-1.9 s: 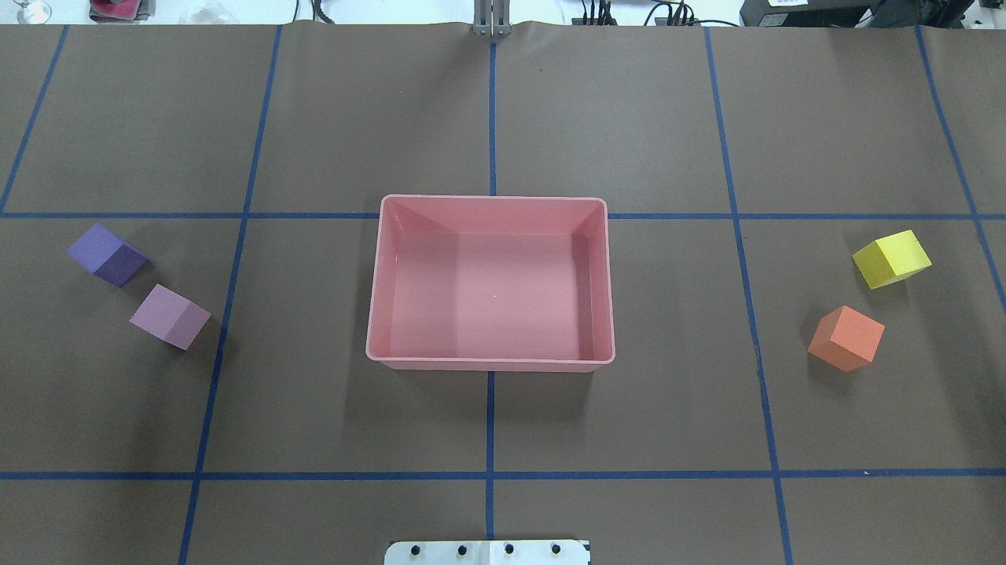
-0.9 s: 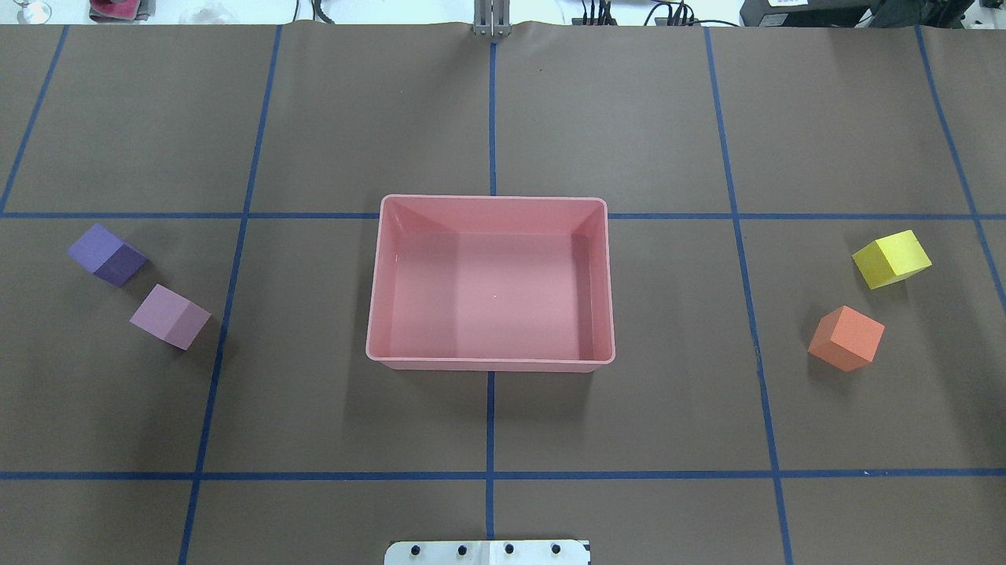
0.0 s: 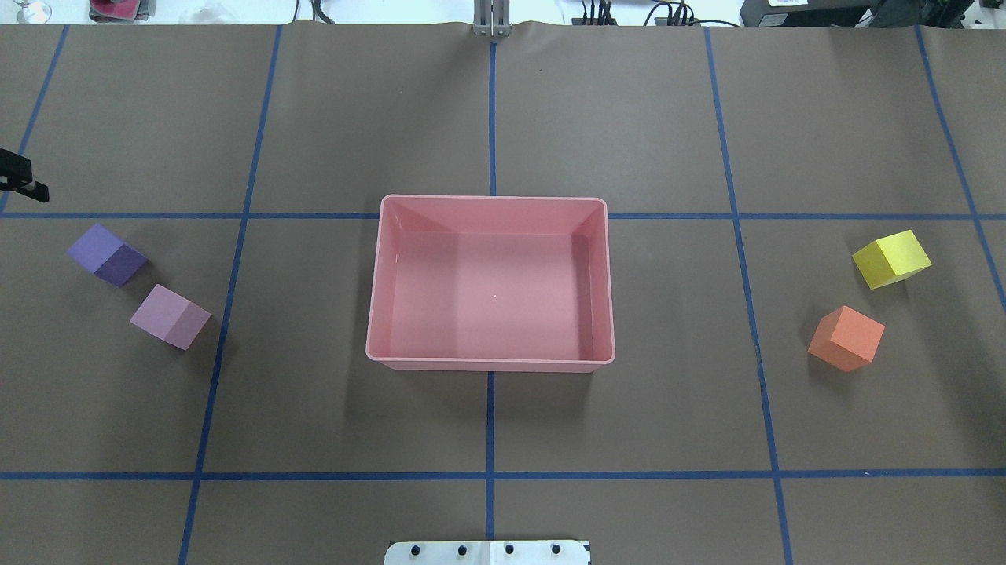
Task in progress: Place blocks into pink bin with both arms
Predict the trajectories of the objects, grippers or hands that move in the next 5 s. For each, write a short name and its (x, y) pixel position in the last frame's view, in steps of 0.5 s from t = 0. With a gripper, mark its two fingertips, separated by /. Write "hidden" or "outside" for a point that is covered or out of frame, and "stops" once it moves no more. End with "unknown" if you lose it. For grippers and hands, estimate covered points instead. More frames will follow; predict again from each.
pink block: (170, 317) (170, 317) (170, 317) (170, 317) (170, 317) (170, 317) (170, 317) (168, 322) (168, 316) (202, 274) (246, 249)
robot's left gripper: outside/(44, 196) (91, 259)/(156, 251) (129, 264)/(184, 286) (132, 266)/(182, 294) (139, 274)/(188, 301) (147, 284)/(195, 311) (149, 290)/(196, 317) (168, 304)/(200, 319) (157, 299)/(195, 310) (191, 252)/(233, 256) (233, 232)/(277, 232)
robot's right gripper: outside outside outside outside outside outside outside outside outside (882, 237)/(938, 224) (835, 312)/(869, 275)

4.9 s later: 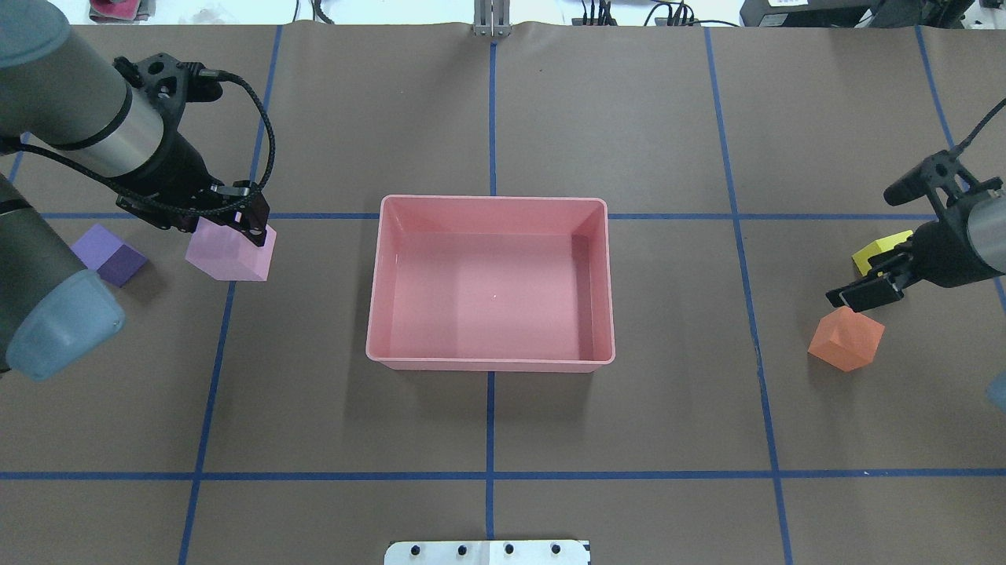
pink block: (231, 248) (292, 254) (355, 262) (434, 285) (493, 289) (499, 290) (483, 290) stops
orange block: (846, 337) (846, 337) (846, 337) (846, 337) (846, 337) (846, 337) (843, 339) (838, 337) (827, 285) (728, 241) (624, 269)
robot's left gripper: (219, 238)/(262, 239) (300, 238)/(344, 234) (335, 253)/(380, 248) (415, 276)/(459, 269) (476, 284)/(517, 276) (486, 281)/(539, 268) (485, 276)/(551, 260) (485, 266)/(553, 248) (396, 218)/(468, 209) (164, 172)/(232, 191) (73, 182)/(134, 202)
robot's right gripper: (832, 296)/(871, 264) (832, 330)/(861, 287) (818, 334)/(847, 291) (826, 338)/(855, 296) (835, 344)/(864, 302) (837, 347)/(867, 306) (833, 353)/(863, 315) (825, 351)/(846, 326) (825, 290)/(849, 270) (715, 209)/(755, 203) (592, 256)/(639, 257)

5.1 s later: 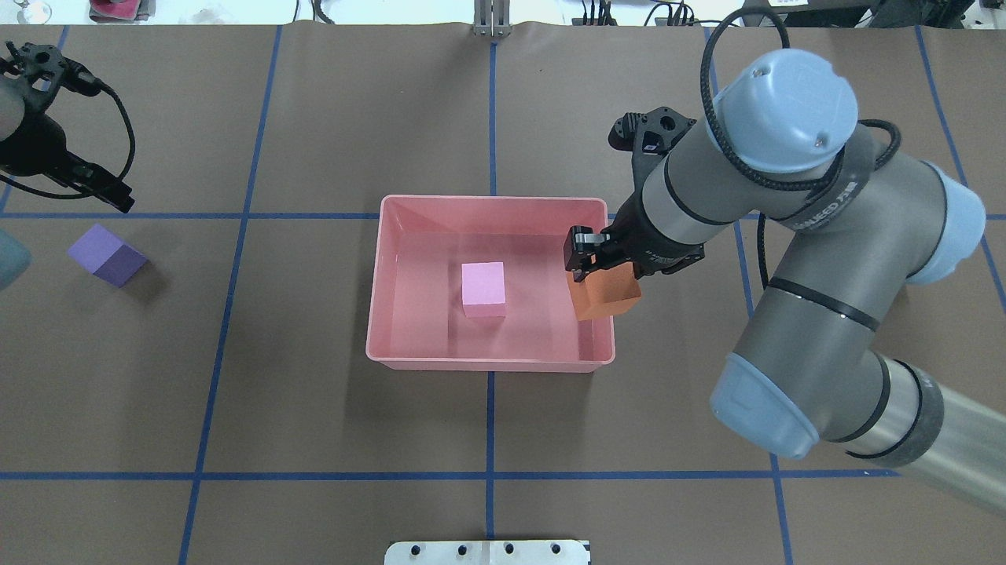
purple block: (108, 254) (108, 254) (108, 254) (108, 254) (108, 254) (108, 254) (108, 255) (106, 254) (120, 249) (232, 223) (360, 222)
orange block: (604, 289) (589, 312) (577, 307) (576, 307) (575, 307) (573, 313) (568, 321) (571, 317) stops
robot's left gripper: (72, 181)/(128, 206) (63, 187)/(113, 217) (49, 209)/(97, 238) (53, 216)/(101, 240) (78, 229)/(126, 251) (80, 232)/(128, 255) (81, 239)/(129, 262) (95, 250)/(129, 266) (85, 238)/(117, 251) (133, 181)/(176, 185) (345, 221)/(392, 213)
robot's right gripper: (580, 276)/(626, 276) (561, 302)/(607, 302) (551, 297)/(596, 298) (549, 295)/(594, 295) (551, 296)/(594, 297) (548, 304)/(591, 304) (545, 313)/(589, 313) (522, 305)/(588, 306) (521, 276)/(590, 279) (613, 216)/(680, 215) (776, 182)/(840, 163)

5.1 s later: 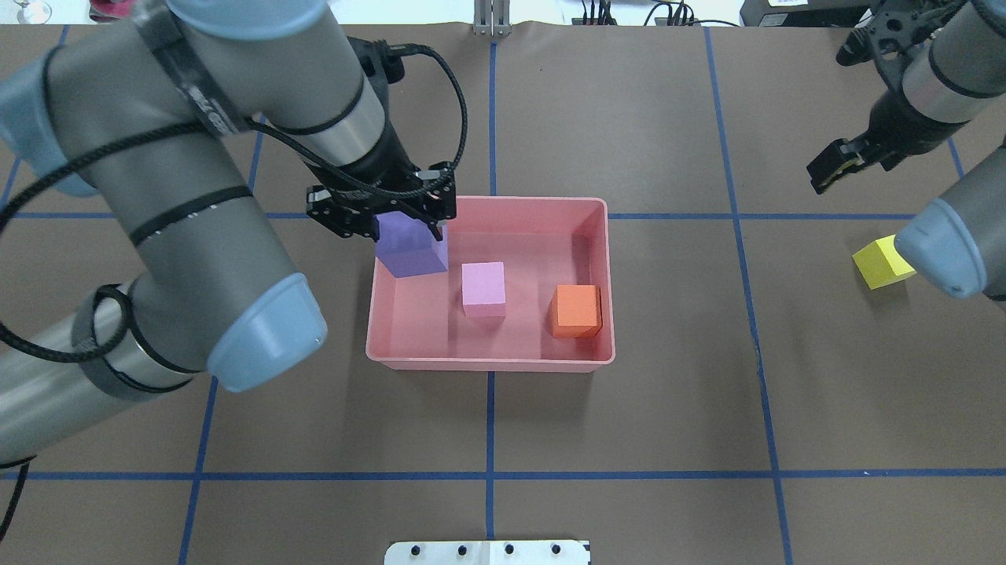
purple block: (412, 243) (440, 264) (440, 279) (424, 291) (412, 300) stops
yellow block: (891, 259) (891, 259) (891, 259) (891, 259) (891, 259) (889, 260) (888, 260) (885, 242) (760, 238) (629, 235) (529, 309)
robot's left gripper: (386, 240)/(434, 232) (430, 267)/(473, 262) (424, 267)/(473, 262) (411, 262)/(480, 255) (410, 262)/(479, 255) (411, 262)/(479, 256) (410, 261)/(479, 255) (404, 257)/(474, 249) (277, 225)/(351, 232) (88, 175)/(160, 199) (22, 159)/(94, 187)
robot's right gripper: (815, 189)/(878, 166) (880, 223)/(936, 202) (888, 235)/(941, 216) (890, 241)/(942, 222) (883, 247)/(934, 229) (869, 261)/(918, 242) (862, 263)/(904, 245) (862, 228)/(892, 213) (780, 155)/(818, 146) (596, 214)/(642, 211) (504, 304)/(549, 299)

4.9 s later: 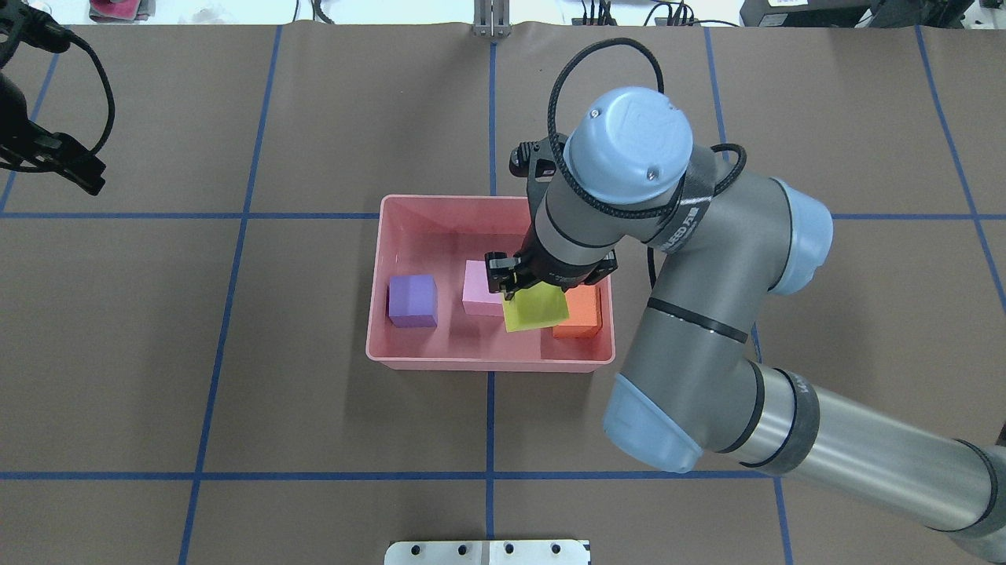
yellow block: (534, 304) (512, 323) (502, 330) stops
robot's left gripper: (26, 160)/(97, 188) (19, 157)/(91, 185) (6, 169)/(78, 196) outside/(29, 191) outside outside outside outside outside stops
robot's right gripper: (512, 292)/(558, 288) (491, 309)/(549, 303) (502, 278)/(571, 273) (645, 188)/(715, 190) (776, 140)/(847, 148) (954, 181)/outside outside outside outside outside outside

